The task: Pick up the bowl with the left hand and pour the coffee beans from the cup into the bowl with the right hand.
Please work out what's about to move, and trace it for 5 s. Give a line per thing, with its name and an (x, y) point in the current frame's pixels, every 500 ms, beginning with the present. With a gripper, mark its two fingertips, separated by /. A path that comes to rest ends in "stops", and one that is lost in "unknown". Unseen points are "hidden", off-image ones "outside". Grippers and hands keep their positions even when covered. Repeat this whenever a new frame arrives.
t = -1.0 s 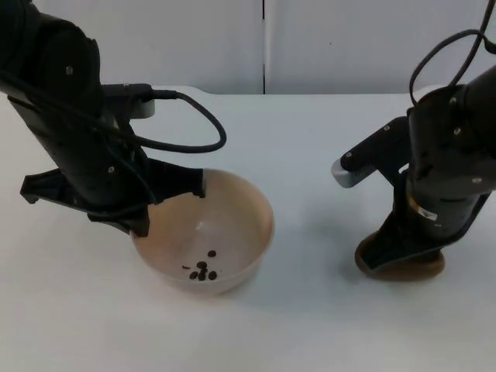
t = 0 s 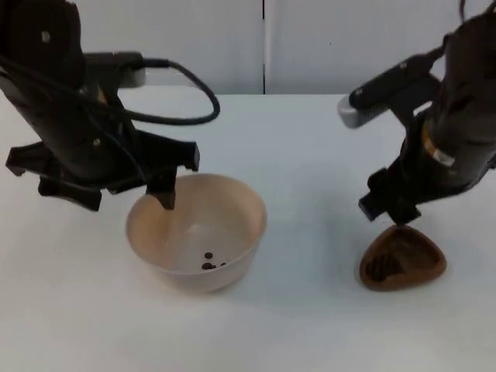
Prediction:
robot's left gripper: (110, 203)/(167, 202) (63, 70)/(131, 63) outside outside outside outside outside outside outside outside outside
robot's right gripper: (399, 210)/(447, 182) (420, 129)/(478, 102) (474, 7)/outside outside outside outside outside outside outside outside outside

